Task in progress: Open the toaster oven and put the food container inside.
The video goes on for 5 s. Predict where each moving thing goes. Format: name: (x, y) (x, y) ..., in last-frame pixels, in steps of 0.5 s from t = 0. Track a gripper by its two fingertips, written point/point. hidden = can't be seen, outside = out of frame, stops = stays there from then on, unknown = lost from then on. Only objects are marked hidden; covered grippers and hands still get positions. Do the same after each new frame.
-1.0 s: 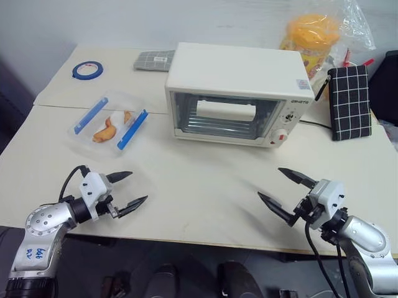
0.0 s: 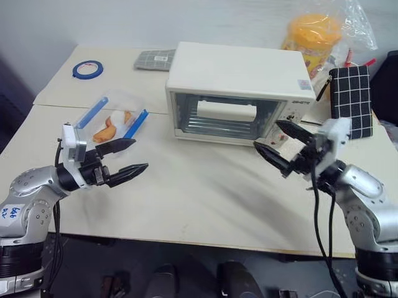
glass toaster oven door with white handle: (224, 119) (227, 125) (226, 133) (229, 145) (224, 161) (222, 165) (224, 166) (223, 166) (222, 166) stops
clear food container with blue clips: (109, 125) (112, 124) (112, 124) (117, 123) (115, 123) (114, 124) (119, 123) (115, 122) (114, 123) (116, 127) (96, 127)
left gripper: (136, 141)/(149, 165) (147, 129)/(155, 144) (159, 114)/(162, 118) (176, 124)/(177, 127) (183, 153)/(184, 155) (115, 170)/(129, 175) (63, 167)/(88, 167) (91, 133)/(98, 137) (100, 135)/(106, 138) (98, 139)/(103, 139) (68, 136)/(73, 136)
right gripper: (275, 122)/(253, 143) (261, 129)/(240, 152) (253, 145)/(234, 171) (268, 174)/(250, 199) (298, 181)/(276, 206) (269, 155)/(251, 185) (244, 144)/(232, 178) (242, 148)/(230, 183) (243, 150)/(230, 186) (249, 145)/(232, 181) (261, 148)/(244, 181)

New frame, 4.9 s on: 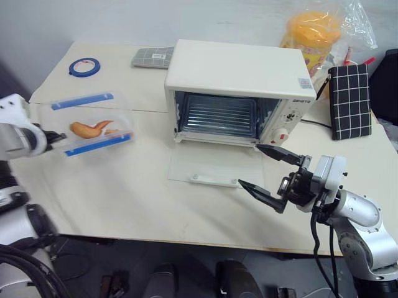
clear food container with blue clips: (88, 125) (129, 135) (197, 146) (210, 148) (222, 152) (223, 153) (226, 154) (228, 136) (232, 119) (234, 112) (231, 114)
left gripper: (62, 136)/(67, 136) (95, 135)/(98, 136) (163, 144)/(165, 145) (173, 144)/(175, 145) (186, 144)/(188, 145) (190, 125)/(192, 127) (172, 159)/(173, 162) (194, 155)/(195, 157) (204, 133)/(205, 135) (197, 133)/(198, 136) (145, 168)/(148, 184)
right gripper: (256, 145)/(238, 179) (285, 159)/(266, 189) (293, 162)/(270, 191) (292, 161)/(268, 190) (291, 161)/(266, 189) (301, 158)/(274, 185) (259, 194)/(253, 202) (246, 173)/(245, 176) (251, 139)/(250, 141) (251, 147)/(249, 149) (285, 181)/(284, 183)

